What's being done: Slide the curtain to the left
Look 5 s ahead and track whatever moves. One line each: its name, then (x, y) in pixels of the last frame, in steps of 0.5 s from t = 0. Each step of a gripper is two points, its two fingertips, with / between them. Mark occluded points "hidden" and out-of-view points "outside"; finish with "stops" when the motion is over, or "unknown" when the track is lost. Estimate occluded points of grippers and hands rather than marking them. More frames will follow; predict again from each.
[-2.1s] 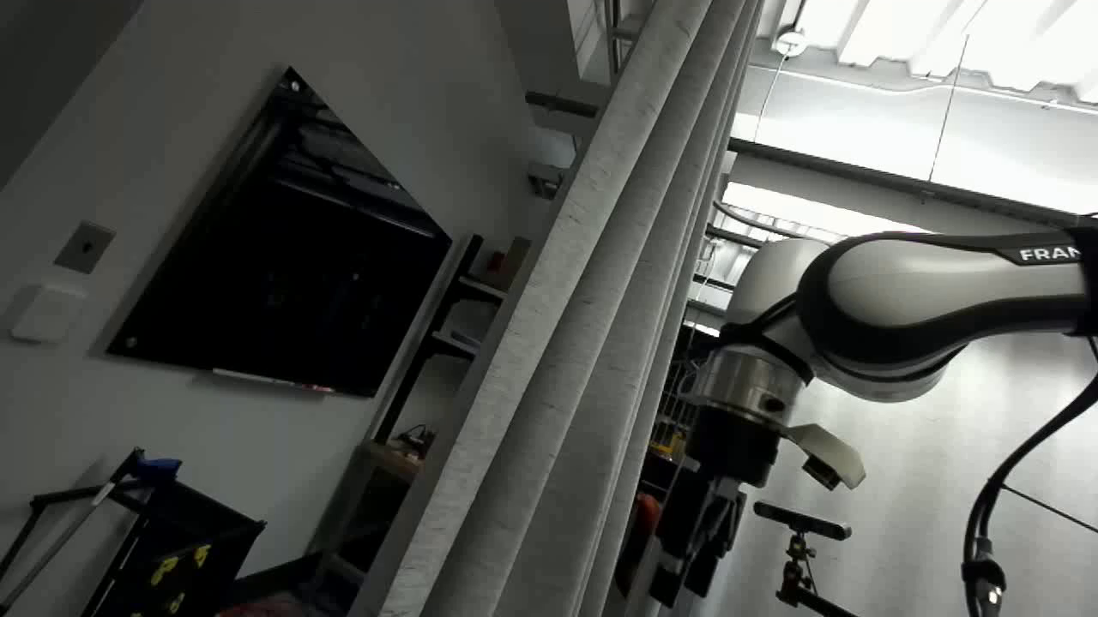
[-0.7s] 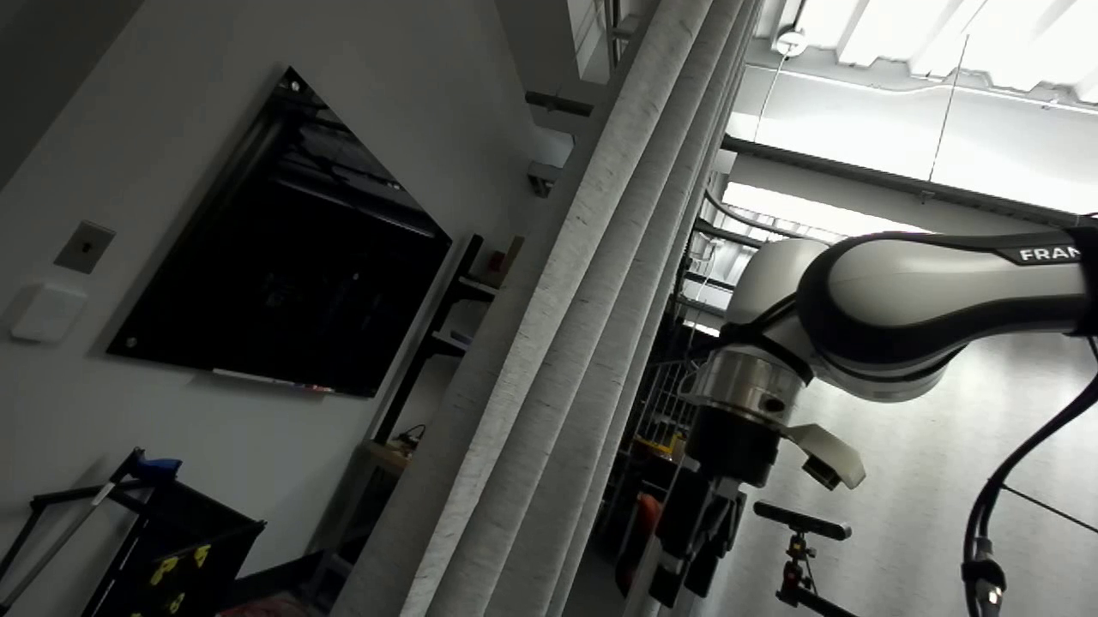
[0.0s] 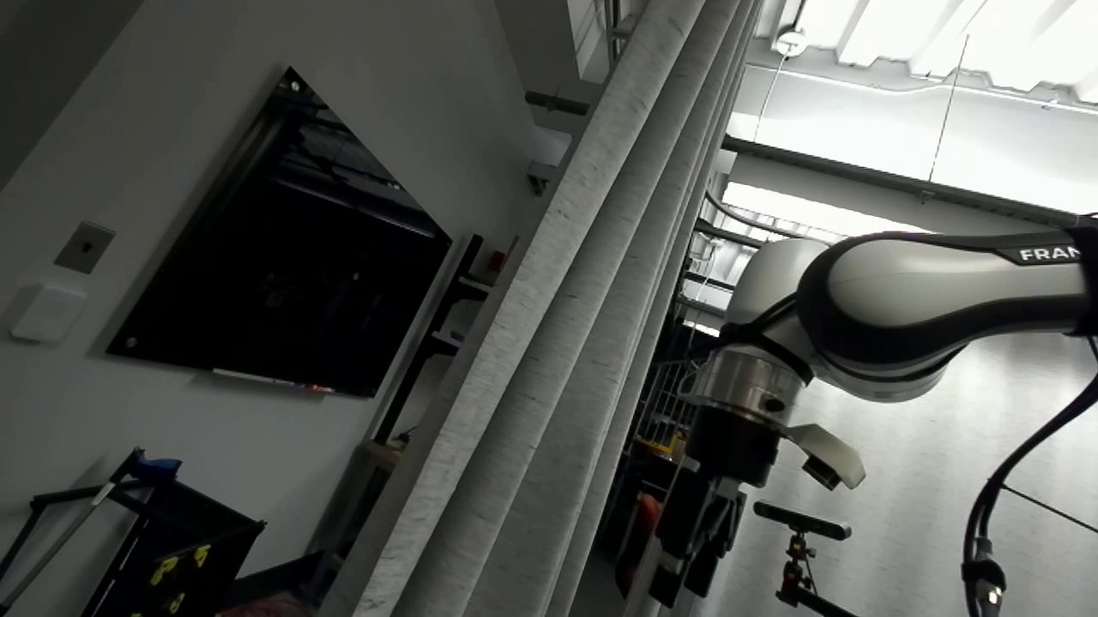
gripper: (694, 591)/(662, 600) (691, 588)/(663, 600) (652, 553)/(621, 562) (613, 516)/(579, 520) (606, 518)/(572, 524) (606, 518)/(572, 525) (603, 497)/(568, 503) (598, 473)/(563, 479) (598, 475)/(563, 481) (598, 475)/(563, 481) (599, 465)/(564, 470)

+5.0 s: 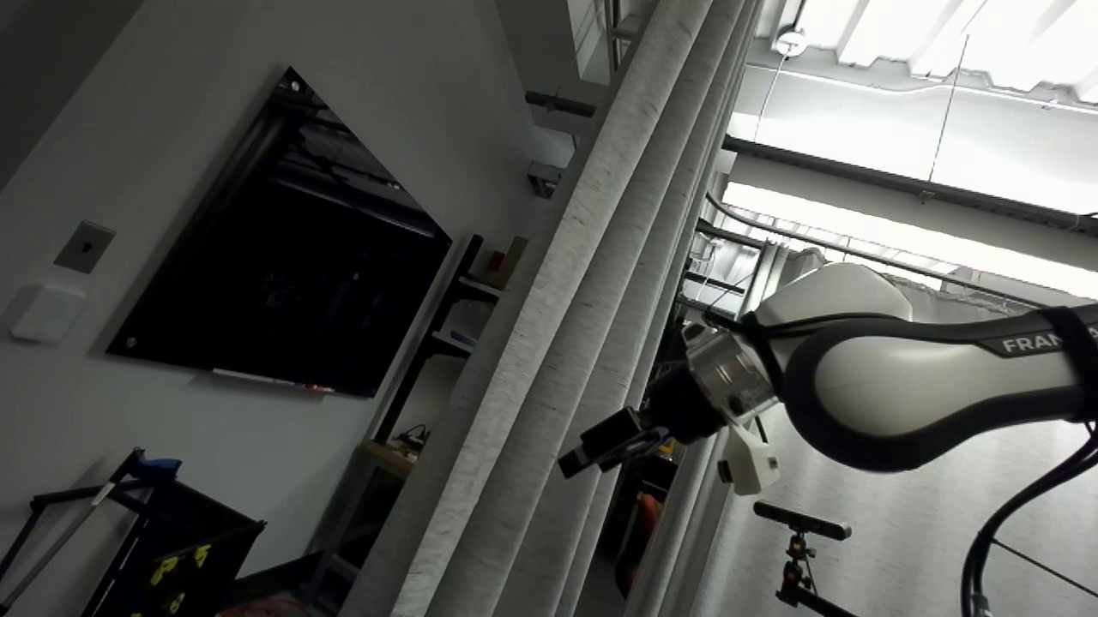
gray fabric curtain: (566, 333) (562, 331) (561, 329) (569, 329) (574, 328) (570, 331) (562, 331) (555, 327) (500, 319) (431, 308) (361, 296)
gripper: (599, 465)/(564, 470) (608, 380)/(575, 376) (593, 304)/(560, 294) (580, 285)/(546, 277) (565, 271)/(531, 262) (569, 256)/(535, 250) (553, 257)/(539, 256) (535, 250)/(534, 250) (467, 115)/(466, 114) outside outside

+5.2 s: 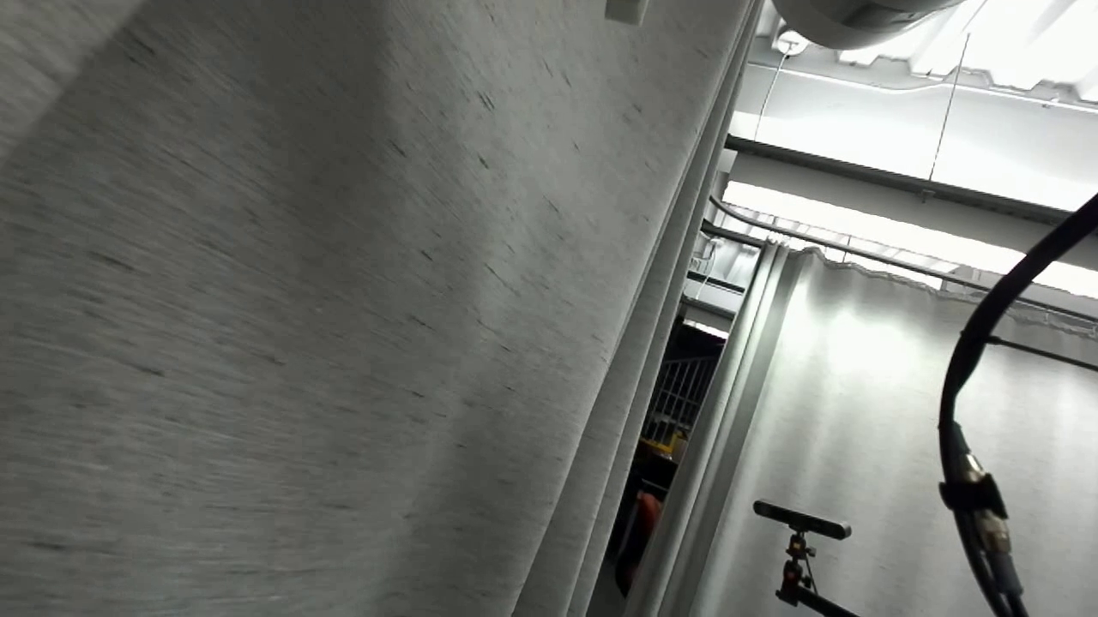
gray fabric curtain: (333, 291) (325, 290) (317, 288) (317, 288) (317, 288) (330, 291) (352, 298) (407, 307) (456, 314) (481, 314) (470, 312)
gripper: outside outside outside outside outside outside outside (359, 54)/(355, 50) (407, 240)/(392, 228) (534, 282)/(529, 274) (651, 305)/(649, 295)

